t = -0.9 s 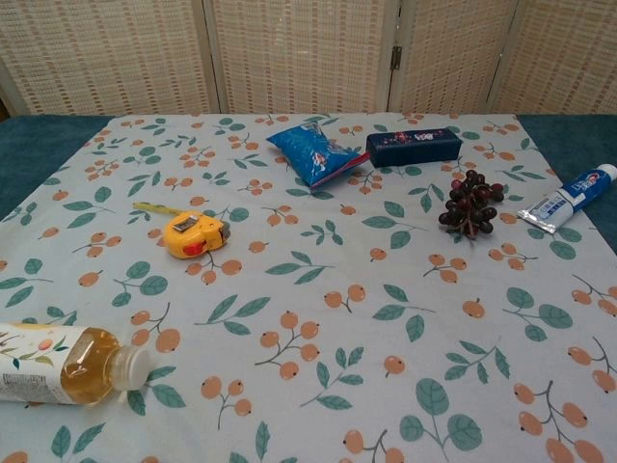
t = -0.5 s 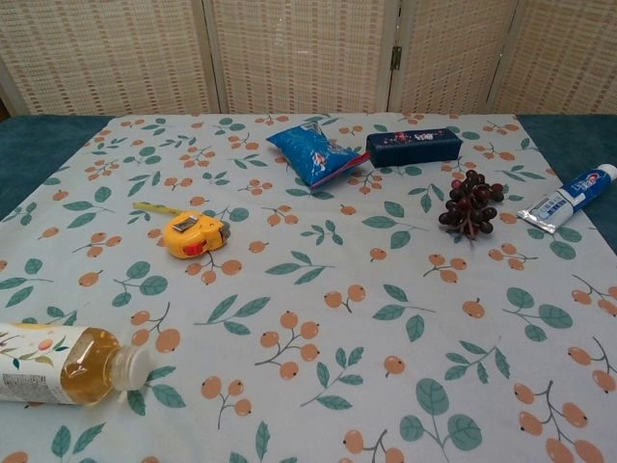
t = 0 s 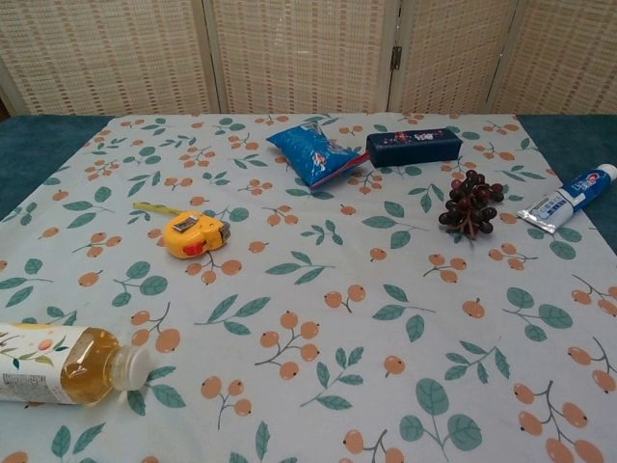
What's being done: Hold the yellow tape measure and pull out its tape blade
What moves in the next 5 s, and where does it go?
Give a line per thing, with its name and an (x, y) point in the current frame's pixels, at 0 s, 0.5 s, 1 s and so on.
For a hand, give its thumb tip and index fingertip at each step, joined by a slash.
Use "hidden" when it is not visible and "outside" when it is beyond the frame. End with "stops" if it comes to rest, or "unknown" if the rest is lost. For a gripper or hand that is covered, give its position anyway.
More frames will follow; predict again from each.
yellow tape measure: (196, 234) (196, 234) (196, 234) (196, 234) (197, 234) (197, 233) (198, 224) (192, 186) (198, 148) (232, 142) (254, 144)
left robot hand: outside outside (94, 211)/(146, 149) (154, 243)/(205, 191) (166, 248)/(211, 207) (173, 251)/(213, 215) (177, 244)/(211, 206) (174, 210)/(202, 164) (180, 180)/(206, 121) (214, 177)/(240, 112) (237, 180)/(264, 113)
right robot hand: outside outside outside outside outside outside outside (600, 166)/(545, 81) (435, 159)/(399, 96) (353, 157)/(326, 107) (328, 159)/(305, 114)

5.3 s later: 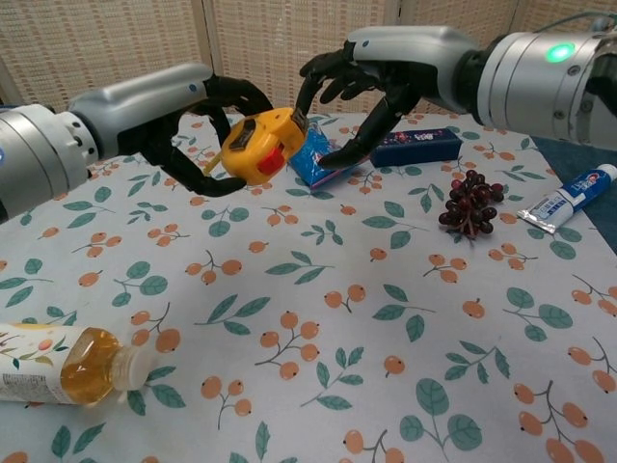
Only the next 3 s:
yellow tape measure: (262, 146) (267, 149) (264, 156) (269, 162) (254, 169) (216, 183) (195, 190)
left robot hand: (245, 182)/(273, 115) (250, 185)/(278, 118) (248, 191)/(275, 127) (254, 198)/(279, 132) (238, 203)/(263, 140) (197, 215)/(224, 156) (176, 220)/(202, 164)
right robot hand: (320, 162)/(299, 118) (318, 164)/(300, 120) (327, 157)/(327, 130) (326, 142)/(335, 131) (340, 132)/(348, 121) (402, 99)/(410, 86) (477, 55)/(488, 41)

